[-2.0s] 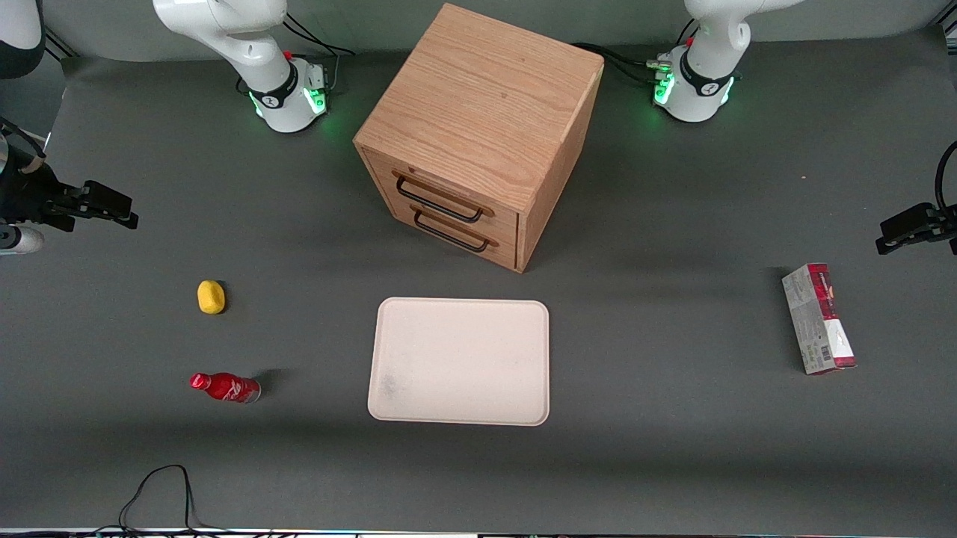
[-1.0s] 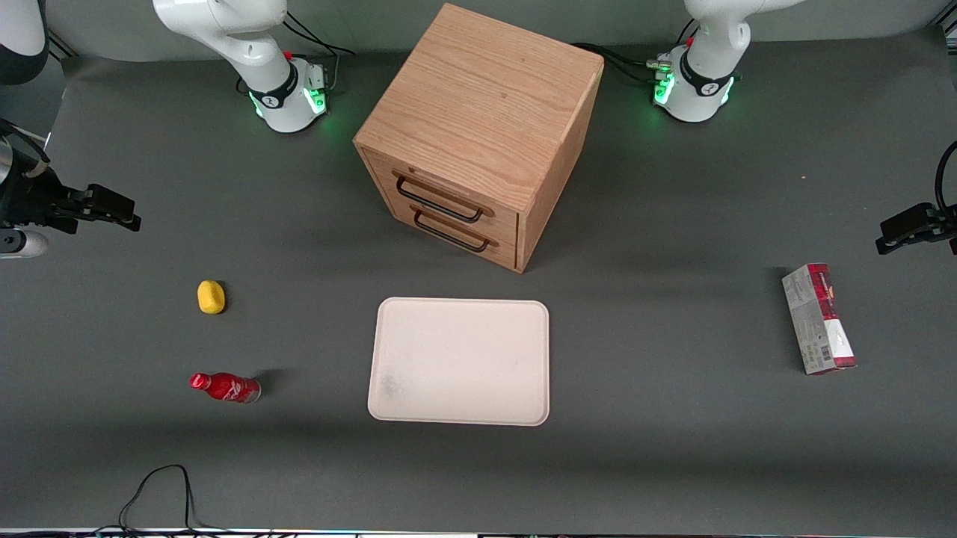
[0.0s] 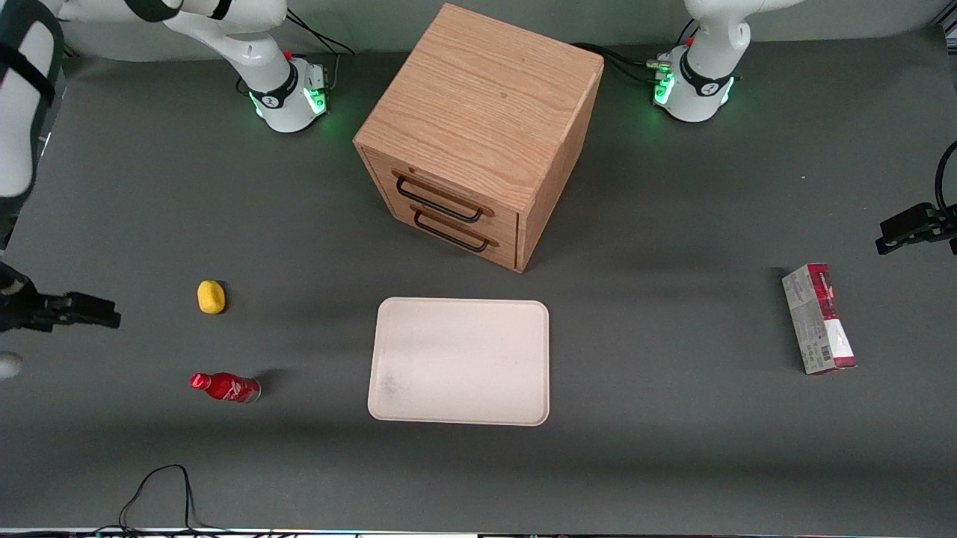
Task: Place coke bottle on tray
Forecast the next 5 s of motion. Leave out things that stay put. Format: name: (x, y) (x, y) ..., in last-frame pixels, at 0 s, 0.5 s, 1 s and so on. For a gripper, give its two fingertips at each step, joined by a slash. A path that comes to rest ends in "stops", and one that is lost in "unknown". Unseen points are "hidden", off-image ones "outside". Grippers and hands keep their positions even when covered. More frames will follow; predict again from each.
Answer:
red coke bottle: (229, 389) (229, 389) (229, 389) (229, 389) (229, 389) (229, 389) (229, 389) (226, 389) (201, 364) (157, 316) (147, 286)
gripper: (56, 324)/(117, 321) (79, 354)/(139, 350) (134, 373)/(186, 368) (168, 395)/(215, 390) (184, 394)/(229, 390) (187, 392)/(232, 388) (195, 391)/(225, 388) (204, 389)/(219, 388) (173, 375)/(190, 373) (102, 306)/(122, 303) (97, 278)/(118, 275)

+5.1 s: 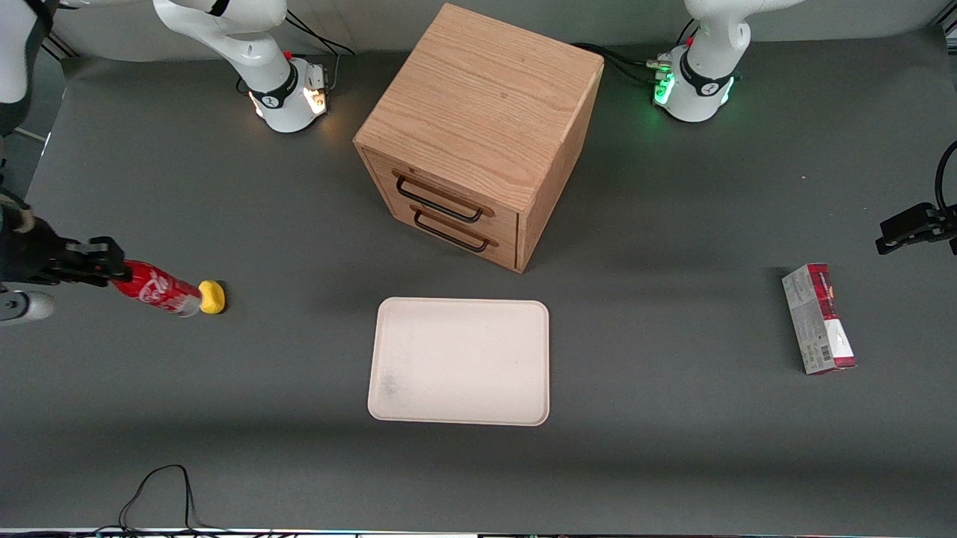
red coke bottle: (156, 287) (265, 284) (341, 292) (364, 331) (385, 359) stops
gripper: (108, 280)/(129, 276) (234, 274)/(254, 271) (314, 270)/(334, 268) (343, 330)/(360, 329) (365, 354)/(381, 353) (369, 362)/(385, 361) (365, 364)/(390, 362) (346, 358)/(393, 356) (297, 290)/(354, 289) (226, 229)/(289, 231) (162, 222)/(224, 225)

